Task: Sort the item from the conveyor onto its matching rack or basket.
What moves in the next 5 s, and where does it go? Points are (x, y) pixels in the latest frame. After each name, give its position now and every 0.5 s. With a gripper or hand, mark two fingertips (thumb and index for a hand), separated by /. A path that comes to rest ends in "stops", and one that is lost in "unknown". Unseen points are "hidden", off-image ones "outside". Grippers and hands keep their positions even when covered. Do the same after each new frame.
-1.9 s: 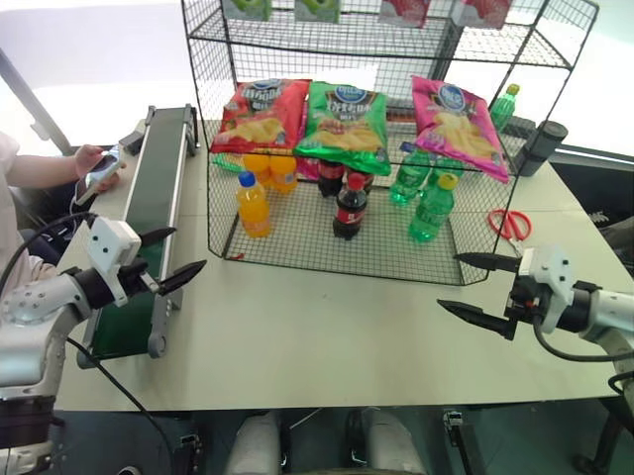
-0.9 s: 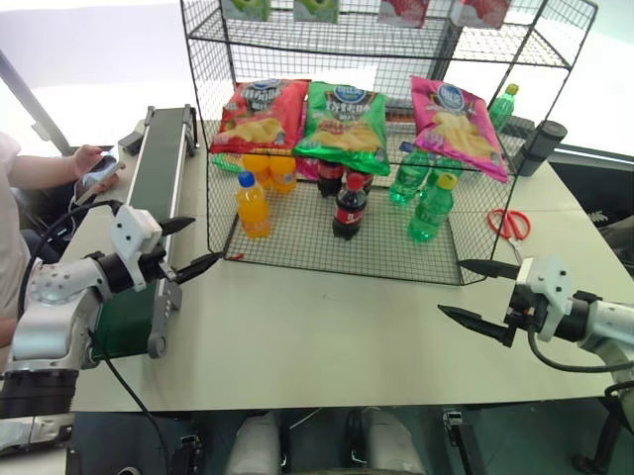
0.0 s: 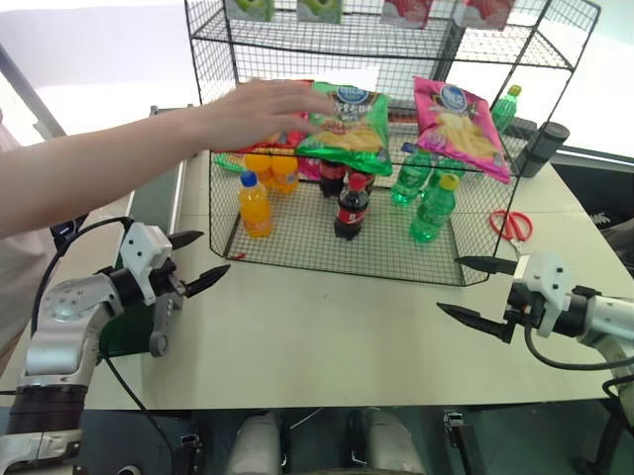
pink chip bag: (458, 127) (459, 131) (271, 142) (173, 76) (147, 86) (166, 126) (161, 139) (157, 155) (154, 172) (148, 194) (142, 215)
left gripper: (205, 233)/(231, 265) (207, 237)/(233, 268) (208, 239)/(234, 272) (208, 243)/(234, 275) (208, 247)/(234, 278) (207, 249)/(234, 280) (199, 253)/(227, 284) (162, 253)/(196, 284) (101, 259)/(147, 294) (102, 251)/(133, 282) (103, 244)/(120, 270)
right gripper: (454, 259)/(436, 303) (449, 263)/(433, 308) (445, 263)/(431, 309) (437, 261)/(424, 307) (433, 260)/(421, 306) (432, 258)/(420, 304) (421, 250)/(408, 295) (365, 246)/(358, 293) (344, 240)/(337, 287) (345, 244)/(338, 289) (346, 247)/(338, 292)
hand on the right: (321, 130)/(337, 107) (436, 115)/(454, 101) (287, 91)/(317, 8) (159, 65)/(178, 26) (147, 96)/(156, 84) (190, 127)/(199, 118) (115, 124)/(142, 114) (42, 279)/(52, 260) outside outside outside

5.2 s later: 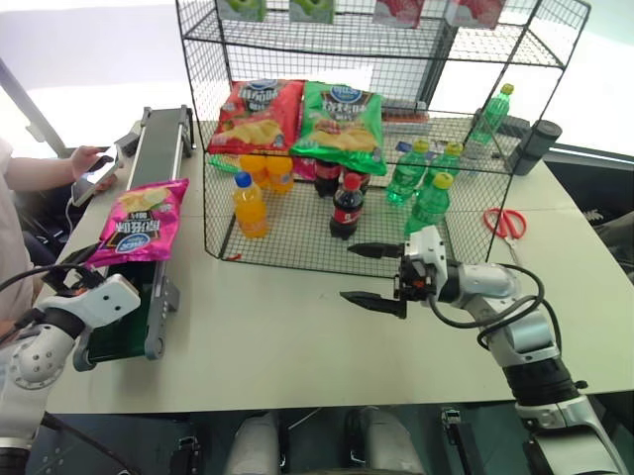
pink chip bag: (140, 224) (138, 237) (133, 244) (97, 204) (206, 240) (312, 223) (341, 229) (371, 233) (425, 188) (444, 158) (464, 128)
left gripper: (103, 240)/(115, 265) (112, 245)/(123, 263) (124, 254)/(134, 259) (83, 220)/(91, 219) (194, 230)/(200, 232) (284, 209)/(290, 209) (284, 217)/(292, 222) (278, 224)/(288, 236) (277, 221)/(295, 243) (295, 207)/(319, 234) (314, 193)/(343, 224)
right gripper: (347, 248)/(339, 293) (349, 250)/(341, 295) (351, 250)/(343, 295) (352, 247)/(343, 293) (375, 266)/(375, 302) (377, 253)/(387, 279) (387, 260)/(393, 278) (400, 269)/(402, 279) (436, 237)/(437, 240) (468, 191)/(471, 190) (501, 145)/(505, 140)

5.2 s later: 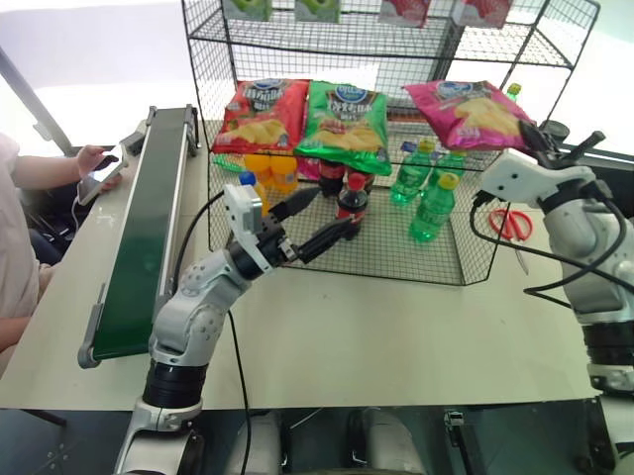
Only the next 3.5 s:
pink chip bag: (472, 116) (460, 118) (456, 115) (450, 112) (449, 111) (455, 111) (453, 119) (451, 128)
left gripper: (321, 188)/(353, 220) (320, 188)/(352, 220) (322, 191)/(357, 224) (323, 194)/(360, 227) (325, 196)/(358, 230) (316, 200)/(347, 234) (285, 204)/(317, 238) (254, 209)/(286, 241)
right gripper: (514, 127)/(519, 120) (489, 137)/(496, 131) (464, 145)/(471, 139) (460, 143)/(466, 137) (467, 135)/(471, 129) (467, 150)/(466, 145) (457, 182)/(441, 201) (447, 215)/(415, 256)

